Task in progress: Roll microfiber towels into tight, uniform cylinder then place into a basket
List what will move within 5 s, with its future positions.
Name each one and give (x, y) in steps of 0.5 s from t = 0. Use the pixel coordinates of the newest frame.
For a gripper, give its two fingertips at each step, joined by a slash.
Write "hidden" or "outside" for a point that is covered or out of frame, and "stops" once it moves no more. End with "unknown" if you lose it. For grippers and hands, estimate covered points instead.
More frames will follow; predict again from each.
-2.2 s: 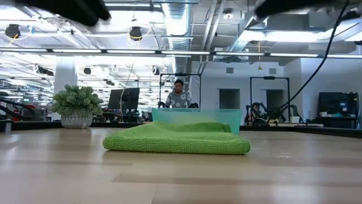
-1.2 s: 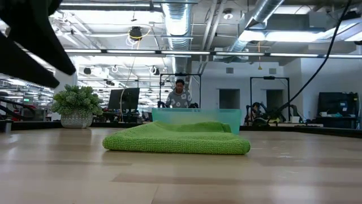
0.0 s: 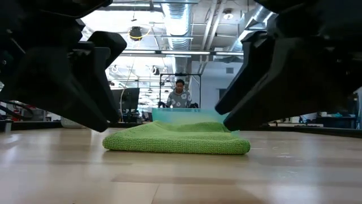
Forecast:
green microfiber towel: (176, 138) (176, 138) (176, 138) (178, 139) (178, 136) (178, 130) (182, 128) (185, 129) (182, 130) (181, 131) (175, 134)
robot's left gripper: (120, 117)/(110, 123) (135, 118)/(119, 132) (131, 133)/(115, 147) (125, 144)/(118, 149) (103, 142)/(102, 142) (114, 107)/(113, 107) (129, 118)/(130, 117) (127, 119)/(127, 119) (125, 119)/(125, 119) (115, 118)/(115, 117) (111, 118)/(112, 117)
robot's right gripper: (227, 128)/(217, 111) (232, 152)/(223, 136) (233, 156)/(226, 144) (229, 155)/(227, 150) (241, 151)/(240, 150) (223, 128)/(222, 129) (209, 125)/(209, 125) (195, 111)/(196, 112) (215, 130)/(216, 131) (224, 118)/(224, 118) (224, 138)/(225, 138)

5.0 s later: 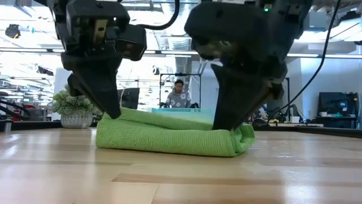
green microfiber towel: (175, 134) (178, 133) (177, 134) (175, 136) (177, 135) (177, 135) (178, 135) (184, 137) (191, 139) (193, 138) (194, 136)
robot's left gripper: (111, 118)/(112, 117) (119, 116)/(119, 116) (118, 116)/(118, 116) (120, 116)/(120, 116) (122, 116)/(122, 115) (110, 116)/(106, 113) (88, 73)/(65, 67) (125, 106)/(112, 107) (142, 120)/(136, 121) (137, 143)/(130, 147) (133, 146)/(126, 149)
robot's right gripper: (224, 138)/(225, 138) (223, 118)/(223, 118) (215, 128)/(216, 128) (226, 148)/(226, 148) (230, 151)/(230, 151) (234, 152)/(234, 153) (229, 151)/(230, 151) (229, 150)/(230, 151) (226, 151)/(227, 151) (227, 152)/(232, 153) (228, 88)/(232, 93)

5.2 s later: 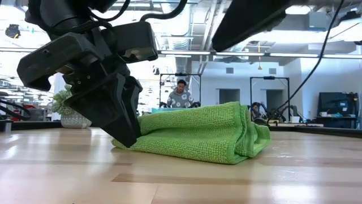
green microfiber towel: (195, 135) (195, 135) (195, 135) (195, 137) (195, 136) (195, 136) (194, 138) (194, 136) (194, 136) (193, 136) (187, 135)
robot's left gripper: (133, 146)/(126, 150) (132, 147)/(125, 151) (132, 147)/(125, 151) (132, 147)/(125, 151) (132, 147)/(125, 151) (132, 147)/(125, 151) (132, 147)/(125, 151) (132, 147)/(125, 151) (132, 147)/(125, 151) (132, 147)/(126, 151) (122, 133)/(113, 136)
robot's right gripper: (217, 49)/(217, 53) (203, 84)/(198, 83) (221, 99)/(219, 99) (217, 112)/(218, 112) (225, 121)/(225, 120) (223, 91)/(224, 95) (232, 123)/(233, 121) (230, 101)/(232, 99) (222, 112)/(227, 108) (222, 133)/(226, 126) (224, 132)/(224, 131)

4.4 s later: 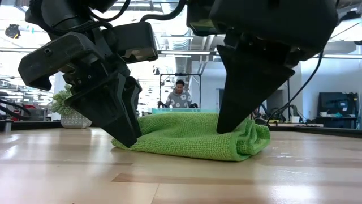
green microfiber towel: (194, 137) (187, 135) (187, 133) (187, 133) (187, 133) (187, 133) (187, 133) (187, 133) (179, 125) (175, 125) (174, 132)
robot's left gripper: (132, 147)/(125, 151) (127, 137)/(120, 140) (116, 87)/(105, 90) (131, 101)/(122, 107) (135, 107)/(115, 111) (151, 94)/(134, 96) (156, 107)/(140, 110) (144, 124)/(136, 126) (122, 108)/(121, 108) (104, 115)/(104, 115) (102, 120)/(102, 120)
robot's right gripper: (222, 134)/(227, 126) (223, 131)/(224, 131) (228, 133)/(228, 132) (229, 133)/(229, 132) (229, 133)/(229, 132) (229, 133)/(229, 132) (229, 132)/(228, 132) (230, 132)/(230, 132) (229, 113)/(229, 112) (208, 92)/(209, 92) (213, 138)/(213, 139)

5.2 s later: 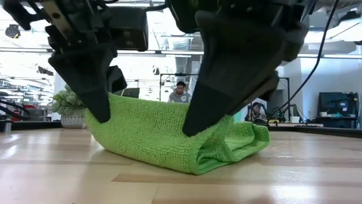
green microfiber towel: (174, 134) (180, 135) (187, 135) (198, 136) (209, 138) (219, 139) (221, 138) (223, 137) (228, 140) (232, 143) (233, 143)
robot's left gripper: (107, 121)/(107, 121) (121, 124)/(120, 124) (129, 132)/(129, 132) (137, 138)/(137, 138) (134, 140)/(135, 140) (113, 134)/(110, 132) (121, 120)/(113, 120) (145, 115)/(141, 114) (164, 111)/(162, 110) (171, 144)/(171, 145) (156, 155)/(157, 156)
robot's right gripper: (208, 142)/(208, 143) (206, 145)/(206, 146) (218, 152)/(219, 152) (225, 154)/(226, 154) (247, 162)/(247, 161) (246, 162)/(246, 162) (245, 162)/(245, 162) (247, 164)/(247, 163) (250, 166)/(250, 165) (250, 163)/(250, 162) (254, 164)/(254, 163)

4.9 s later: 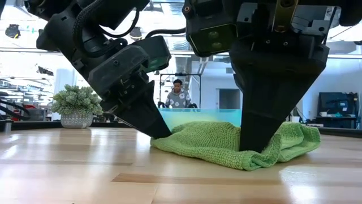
green microfiber towel: (235, 143) (227, 139) (231, 131) (228, 135) (225, 139) (222, 143) (219, 139) (218, 137) (219, 140) (218, 143) (214, 141)
robot's left gripper: (158, 154)/(159, 155) (154, 156)/(155, 157) (153, 157)/(157, 156) (154, 156)/(157, 155) (154, 156)/(157, 155) (158, 147)/(160, 146) (157, 128)/(158, 128) (163, 102)/(162, 104) (180, 123)/(180, 125) (172, 144)/(172, 145) (155, 154)/(157, 154)
robot's right gripper: (253, 163)/(253, 163) (270, 149)/(268, 147) (272, 63)/(264, 61) (250, 98)/(234, 89) (268, 151)/(254, 136) (278, 172)/(263, 155) (273, 177)/(261, 163) (275, 179)/(263, 164) (275, 179)/(263, 164) (280, 176)/(264, 159) (297, 160)/(282, 149)

